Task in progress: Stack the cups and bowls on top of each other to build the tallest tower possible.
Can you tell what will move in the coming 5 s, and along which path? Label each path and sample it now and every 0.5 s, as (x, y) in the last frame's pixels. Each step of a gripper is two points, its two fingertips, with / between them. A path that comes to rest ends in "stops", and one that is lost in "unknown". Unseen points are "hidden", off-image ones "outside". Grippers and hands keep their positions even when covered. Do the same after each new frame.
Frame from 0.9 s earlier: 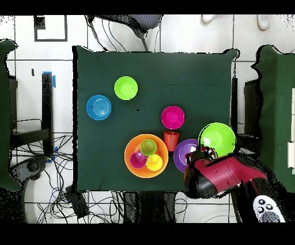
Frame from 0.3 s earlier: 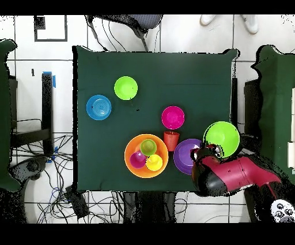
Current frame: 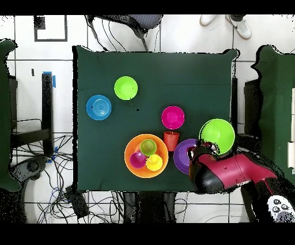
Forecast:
large green bowl: (217, 136) (208, 134) (206, 133) (206, 132) (207, 132) (209, 132) (207, 128) (201, 125) (188, 127) (177, 135) (179, 146)
gripper: (198, 141)/(198, 141) (190, 139)/(190, 139) (188, 138)/(188, 138) (188, 138)/(188, 138) (189, 138)/(189, 138) (191, 137)/(191, 137) (189, 131)/(189, 131) (183, 129)/(183, 129) (165, 133)/(165, 133) (159, 144)/(159, 144) (158, 153)/(158, 153)

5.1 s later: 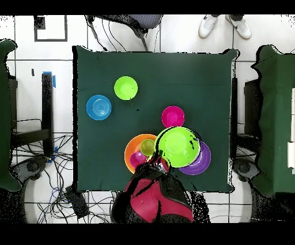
large green bowl: (179, 147) (167, 155) (173, 153) (178, 152) (172, 150) (156, 148) (147, 149) (147, 155) (148, 155) (149, 153) (151, 151)
gripper: (158, 153)/(158, 153) (150, 159)/(150, 159) (152, 154)/(152, 154) (157, 149)/(157, 149) (152, 147)/(152, 147) (136, 147)/(136, 147) (126, 152)/(126, 152) (129, 157)/(129, 157) (131, 161)/(131, 161) (130, 156)/(130, 156) (133, 152)/(133, 152)

